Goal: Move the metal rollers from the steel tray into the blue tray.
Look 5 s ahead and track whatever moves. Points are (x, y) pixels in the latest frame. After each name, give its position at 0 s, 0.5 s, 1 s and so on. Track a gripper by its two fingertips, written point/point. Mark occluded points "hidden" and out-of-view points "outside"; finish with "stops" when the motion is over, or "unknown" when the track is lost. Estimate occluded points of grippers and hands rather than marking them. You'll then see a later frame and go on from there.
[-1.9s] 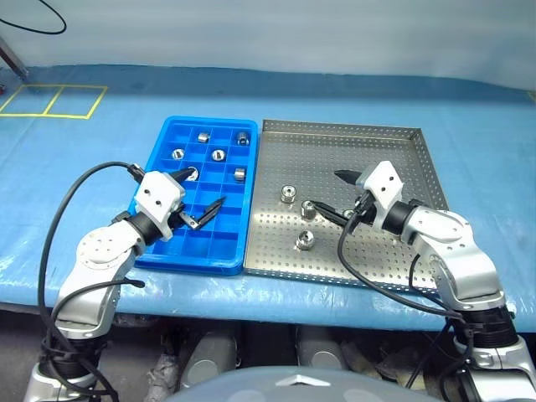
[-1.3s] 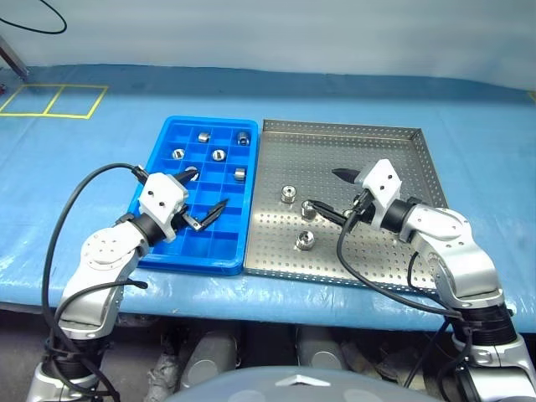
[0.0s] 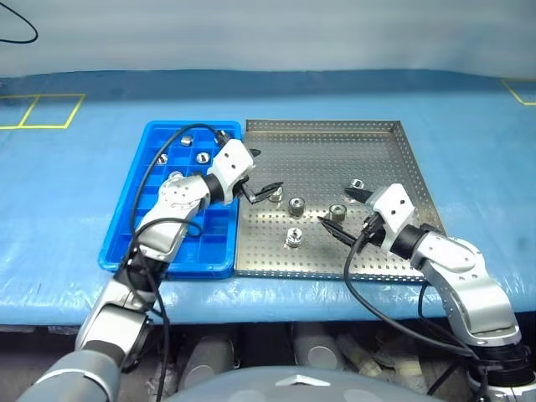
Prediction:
metal roller: (276, 194) (248, 194) (241, 194) (240, 194) (238, 194) (237, 192) (226, 168) (170, 176) (119, 202) (139, 187) (155, 189)
metal roller: (296, 207) (270, 204) (263, 204) (262, 203) (262, 203) (262, 203) (262, 203) (279, 205) (306, 209) stops
metal roller: (294, 237) (271, 234) (265, 234) (264, 234) (264, 234) (264, 234) (263, 234) (278, 236) (302, 239) stops
metal roller: (338, 214) (309, 206) (303, 204) (301, 203) (301, 203) (301, 203) (301, 203) hidden hidden hidden hidden
metal roller: (356, 187) (324, 178) (316, 176) (315, 176) (315, 176) (315, 176) (314, 176) hidden (366, 194) stops
left gripper: (261, 152)/(284, 183) (256, 164)/(274, 189) (239, 167)/(255, 190) (237, 177)/(250, 199) (237, 185)/(246, 200) (236, 185)/(245, 198) (225, 161)/(235, 173) (169, 169)/(181, 179) (119, 194)/(131, 203) (137, 179)/(149, 188) (149, 171)/(168, 183)
right gripper: (343, 189)/(317, 217) (347, 189)/(320, 215) (347, 186)/(319, 213) (347, 185)/(318, 211) (348, 183)/(318, 210) (348, 181)/(318, 208) (343, 180)/(313, 207) (317, 179)/(294, 211) (277, 187)/(263, 227) (273, 192)/(259, 232) (272, 194)/(259, 234)

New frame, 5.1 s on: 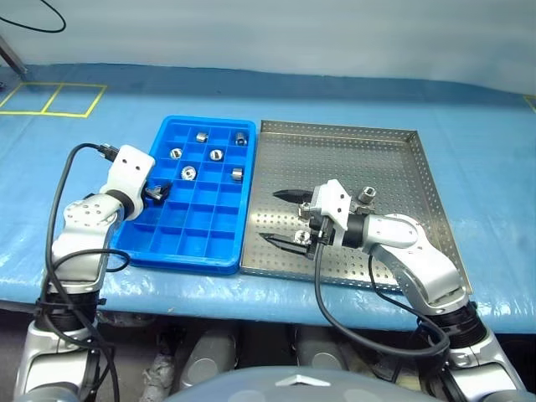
metal roller: (157, 192) hidden (117, 216) (107, 223) (103, 226) (100, 228) (100, 228) hidden (162, 192) (171, 188) hidden
metal roller: (306, 210) (301, 209) (271, 205) (262, 203) (258, 202) (255, 201) (255, 200) (187, 183) (131, 221) (128, 224) hidden
metal roller: (302, 240) (297, 239) (271, 235) (263, 235) (261, 235) (259, 235) (259, 235) (265, 235) (302, 242) (310, 243) (307, 244)
metal roller: hidden (341, 218) (310, 207) (301, 206) (298, 205) (295, 204) (295, 204) (302, 206) hidden hidden hidden
metal roller: (367, 195) hidden (325, 180) (315, 178) (311, 177) (308, 177) (309, 177) (317, 178) (371, 197) hidden (377, 201)
metal roller: hidden hidden (362, 210) (354, 206) (351, 204) (348, 203) (348, 203) hidden hidden hidden hidden
left gripper: (151, 170)/(172, 183) (254, 151)/(276, 178) (272, 178)/(287, 203) (266, 186)/(280, 207) (259, 190)/(271, 208) (254, 193)/(264, 208) (253, 192)/(263, 206) (183, 177)/(198, 190) (126, 213)/(147, 226) (123, 215)/(142, 228) (158, 198)/(182, 215)
right gripper: (272, 193)/(259, 234) (312, 183)/(291, 219) (338, 191)/(311, 223) (337, 188)/(311, 220) (336, 185)/(309, 217) (334, 182)/(307, 214) (332, 183)/(305, 214) (313, 188)/(291, 221) (269, 195)/(260, 234) (264, 197)/(257, 237) (276, 194)/(265, 232)

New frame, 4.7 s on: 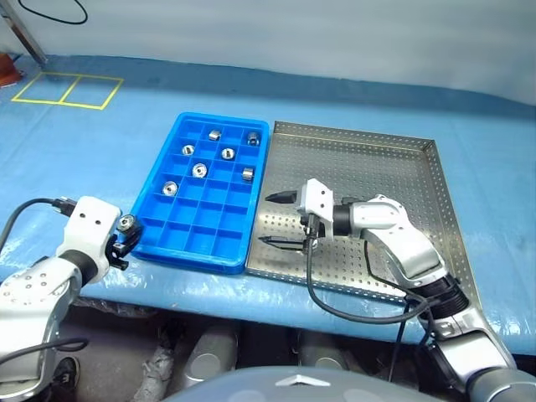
metal roller: (170, 188) hidden hidden (119, 215) (102, 226) (102, 226) (102, 226) hidden hidden hidden hidden
metal roller: (128, 226) hidden hidden (105, 263) (90, 277) (90, 277) (90, 277) hidden hidden hidden hidden
metal roller: (309, 243) (307, 244) (296, 243) (272, 238) (259, 235) (255, 229) (229, 216) (179, 204) (168, 214) (173, 217) hidden
metal roller: hidden hidden hidden (313, 210) (298, 207) (298, 207) (303, 208) (312, 210) hidden hidden hidden
metal roller: (379, 201) (376, 200) (361, 195) (328, 183) (312, 179) (312, 179) (317, 181) (342, 188) (366, 197) (366, 197) (362, 194)
metal roller: hidden hidden hidden hidden (350, 207) (350, 207) (356, 209) (368, 214) hidden hidden hidden
left gripper: (123, 218)/(143, 229) (176, 188)/(202, 208) (229, 178)/(255, 205) (265, 202)/(282, 233) (262, 215)/(277, 237) (259, 216)/(270, 231) (233, 204)/(245, 218) (182, 193)/(195, 204) (169, 200)/(184, 210) (181, 191)/(202, 206) (223, 179)/(250, 204)
right gripper: (265, 199)/(258, 238) (281, 192)/(269, 229) (307, 189)/(288, 224) (337, 192)/(314, 225) (339, 192)/(314, 224) (336, 188)/(310, 221) (320, 190)/(298, 224) (285, 195)/(270, 232) (267, 200)/(256, 239) (281, 192)/(266, 229) (316, 181)/(293, 210)

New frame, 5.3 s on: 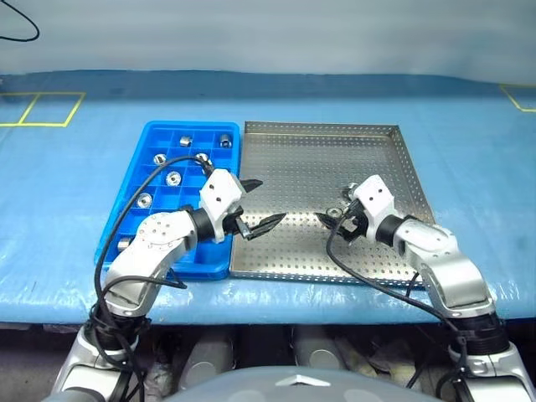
metal roller: (144, 200) (139, 203) (139, 203) (139, 203) (154, 195) (165, 189) (167, 188) (167, 188) hidden (117, 214) (127, 208)
metal roller: (127, 245) (121, 249) (121, 249) (119, 250) hidden (145, 231) (146, 229) hidden hidden (103, 262) (111, 255)
metal roller: hidden hidden hidden hidden (171, 222) (181, 217) (182, 216) (182, 216) hidden hidden hidden
metal roller: (334, 216) (329, 214) (327, 212) (301, 202) (230, 186) (202, 184) (206, 179) (209, 192) hidden hidden hidden
metal roller: (351, 191) (347, 189) (346, 189) (347, 189) (363, 196) (374, 202) (375, 203) (377, 203) hidden (326, 183) (333, 186)
metal roller: hidden (389, 222) (388, 222) (388, 222) (401, 233) (411, 243) (413, 245) (414, 245) hidden hidden hidden
left gripper: (263, 183)/(286, 214) (267, 189)/(288, 222) (263, 191)/(284, 224) (237, 196)/(260, 226) (168, 197)/(202, 222) (154, 206)/(193, 227) (148, 204)/(188, 225) (173, 187)/(210, 212) (217, 173)/(248, 199) (252, 167)/(279, 195) (243, 171)/(269, 199)
right gripper: (343, 191)/(315, 213) (339, 207)/(319, 219) (335, 207)/(318, 217) (309, 196)/(293, 208) (235, 179)/(224, 196) (207, 178)/(198, 193) (211, 173)/(202, 188) (254, 148)/(235, 170) (307, 157)/(287, 173) (332, 178)/(317, 189) (327, 173)/(308, 187)

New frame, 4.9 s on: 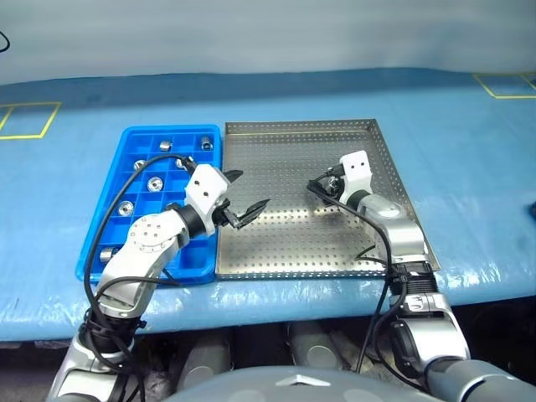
metal roller: (126, 209) (131, 205) (129, 206) (147, 196) (154, 192) (158, 190) (159, 189) (134, 204) (104, 224) (91, 233) (98, 228)
metal roller: (110, 255) (115, 251) hidden (133, 237) (135, 235) (138, 232) (139, 231) (118, 250) (91, 274) (79, 285) (85, 279)
metal roller: hidden hidden hidden (169, 221) (171, 220) (173, 217) (174, 216) (153, 229) (126, 247) (115, 255) (120, 250)
metal roller: hidden hidden hidden (196, 199) (198, 197) hidden (200, 196) (179, 206) (154, 219) (141, 225) (148, 222)
metal roller: (333, 186) (332, 189) (322, 182) (259, 194) (210, 222) (192, 229) (193, 239) hidden hidden hidden hidden
metal roller: hidden hidden hidden (399, 235) (401, 237) (404, 241) (406, 243) (383, 230) (354, 214) (342, 207) (350, 209)
left gripper: (244, 172)/(270, 199) (241, 170)/(268, 197) (224, 173)/(253, 199) (150, 202)/(187, 223) (122, 223)/(164, 240) (125, 225)/(166, 242) (137, 217)/(178, 234) (188, 201)/(223, 223) (249, 182)/(275, 212) (271, 177)/(294, 209) (266, 178)/(290, 209)
right gripper: (327, 172)/(307, 186) (327, 177)/(309, 191) (316, 172)/(299, 181) (243, 183)/(235, 199) (192, 213)/(187, 232) (175, 220)/(169, 240) (182, 195)/(169, 223) (251, 196)/(233, 217) (334, 206)/(313, 216) (363, 209)/(342, 216) (358, 205)/(340, 212)

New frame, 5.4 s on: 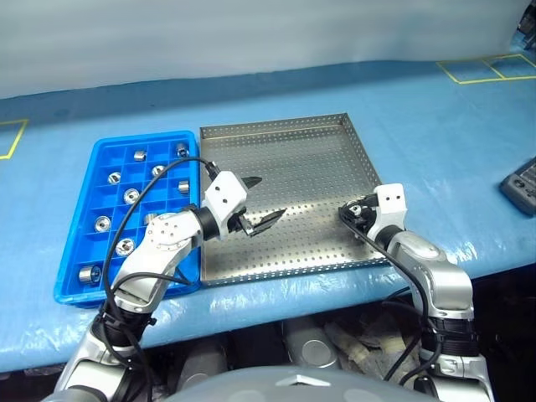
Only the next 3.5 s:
metal roller: (103, 224) (108, 220) (140, 200) (150, 195) (150, 194) (134, 202) (113, 216) (99, 225)
metal roller: (125, 246) hidden (165, 222) (166, 221) (166, 220) hidden hidden hidden
metal roller: (152, 219) hidden (193, 200) (194, 199) (194, 199) hidden hidden hidden
metal roller: hidden (157, 265) (180, 250) (187, 246) (187, 245) (174, 252) (159, 262) (149, 269)
metal roller: (356, 210) (300, 189) (237, 202) (221, 207) (219, 222) (207, 229) (191, 236) (180, 240)
left gripper: (262, 178)/(286, 209) (214, 188)/(243, 213) (154, 203)/(192, 222) (147, 207)/(186, 224) (162, 196)/(200, 215) (207, 176)/(239, 197) (217, 173)/(246, 196) (215, 173)/(243, 199)
right gripper: (354, 201)/(338, 209) (301, 180)/(283, 191) (236, 192)/(225, 209) (219, 199)/(208, 215) (225, 176)/(209, 196) (319, 163)/(294, 178) (339, 166)/(314, 187) (328, 171)/(307, 200)

